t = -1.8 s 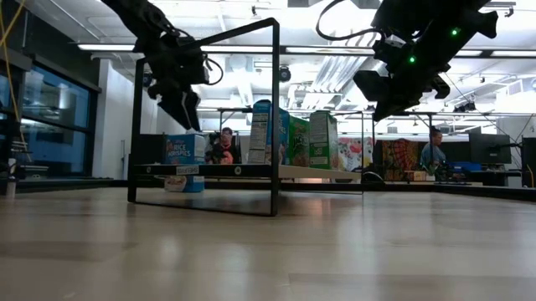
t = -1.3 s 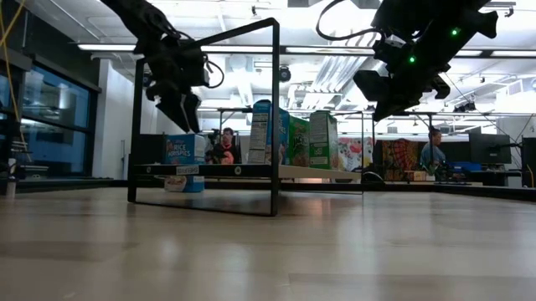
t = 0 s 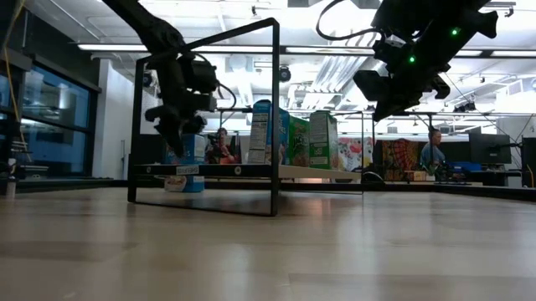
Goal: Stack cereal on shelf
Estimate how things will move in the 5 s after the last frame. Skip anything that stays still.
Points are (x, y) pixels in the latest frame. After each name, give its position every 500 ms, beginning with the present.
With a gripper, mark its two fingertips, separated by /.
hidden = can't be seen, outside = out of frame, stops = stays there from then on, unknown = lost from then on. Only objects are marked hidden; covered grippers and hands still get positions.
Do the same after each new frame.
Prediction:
blue Rice Krispies cereal box: (185, 163) (184, 163) (192, 131) (244, 86) (296, 40) (302, 78) (298, 124) (298, 126) (299, 130) stops
robot's left gripper: (193, 155)/(181, 155) (187, 159)/(178, 160) (189, 134)/(185, 134) (228, 35)/(227, 29) (286, 9)/outside (293, 96)/(297, 93) (289, 117)/(293, 115) (291, 116)/(296, 114) (295, 116)/(301, 113) (285, 54)/(290, 46) (245, 53)/(246, 51)
robot's right gripper: (375, 119)/(375, 119) (375, 118)/(375, 118) (376, 117)/(376, 117) (374, 118)/(374, 118) (383, 98)/(383, 98) (388, 96)/(388, 96) (387, 96)/(387, 96) (387, 96)/(387, 96) (387, 96)/(387, 96) (386, 99)/(386, 99) (384, 117)/(384, 117)

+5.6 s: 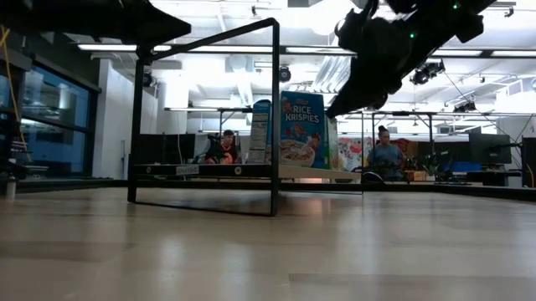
robot's right gripper: (326, 114)/(326, 114) (313, 130)/(313, 130) (311, 129)/(311, 129) (316, 128)/(316, 128) (312, 137)/(312, 137) (301, 126)/(301, 126) (297, 116)/(297, 116) (292, 112)/(292, 112) (317, 146)/(317, 146) (307, 134)/(307, 134) (306, 129)/(306, 129)

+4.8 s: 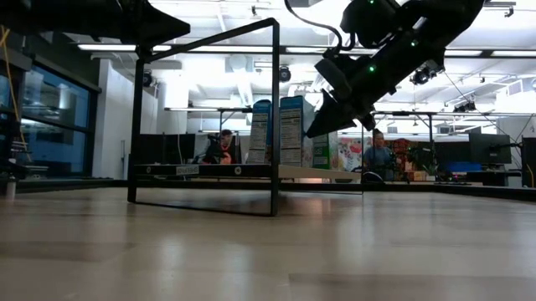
robot's left gripper: (191, 29)/(191, 29) (191, 29)/(191, 29) (191, 30)/(191, 30) (191, 31)/(191, 31) (191, 31)/(191, 31) (191, 32)/(191, 31) (190, 37)/(190, 36) (190, 40)/(190, 40) (188, 49)/(188, 49) (189, 50)/(189, 50) (188, 54)/(188, 54)
robot's right gripper: (308, 134)/(308, 134) (303, 119)/(303, 119) (309, 66)/(309, 66) outside outside outside outside outside outside outside outside

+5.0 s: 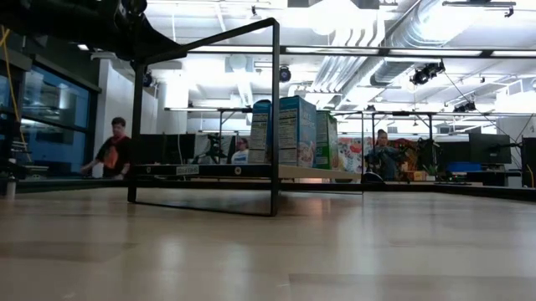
yellow Corn Pops cereal box: hidden hidden hidden (368, 25) (339, 59) (301, 100) (278, 116) (274, 115) stops
robot's left gripper: (188, 54)/(188, 54) (188, 54)/(188, 54) (187, 53)/(187, 53) (161, 6)/(161, 6) outside outside (155, 2)/(155, 2) (158, 5)/(157, 5) stops
robot's right gripper: outside outside outside outside (330, 54)/(325, 54) (309, 81)/(301, 81) (282, 94)/(276, 93) (284, 94)/(278, 93) (290, 92)/(273, 90) (299, 88)/(280, 82) (346, 52)/(334, 53)

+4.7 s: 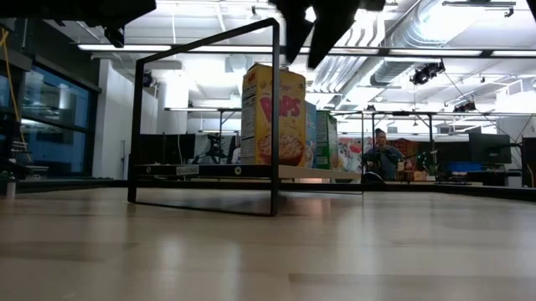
robot's right gripper: (307, 70)/(290, 65) (348, 56)/(341, 57) (353, 97)/(353, 97) (316, 114)/(316, 114) (295, 126)/(295, 126) (298, 131)/(298, 131) (288, 111)/(288, 111) (286, 107)/(286, 107) (283, 104)/(283, 104) (285, 120)/(285, 120) (277, 149)/(277, 149)

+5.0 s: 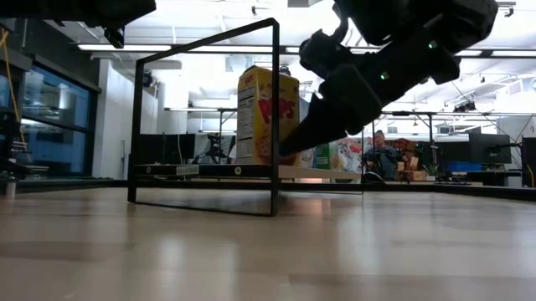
robot's left gripper: (158, 7)/(157, 7) (158, 7)/(157, 7) (158, 7)/(157, 7) (158, 7)/(157, 7) (157, 9)/(157, 9) (158, 11)/(158, 11) (165, 25)/(165, 25) (173, 32)/(171, 27) (175, 33)/(167, 11) outside outside
robot's right gripper: (277, 149)/(277, 149) (288, 144)/(288, 144) (289, 143)/(289, 143) (283, 140)/(283, 140) (309, 126)/(309, 126) (377, 99)/(377, 99) (361, 66)/(361, 66) (356, 71)/(356, 71) (356, 72)/(356, 72) (356, 74)/(356, 74) (359, 89)/(359, 89)

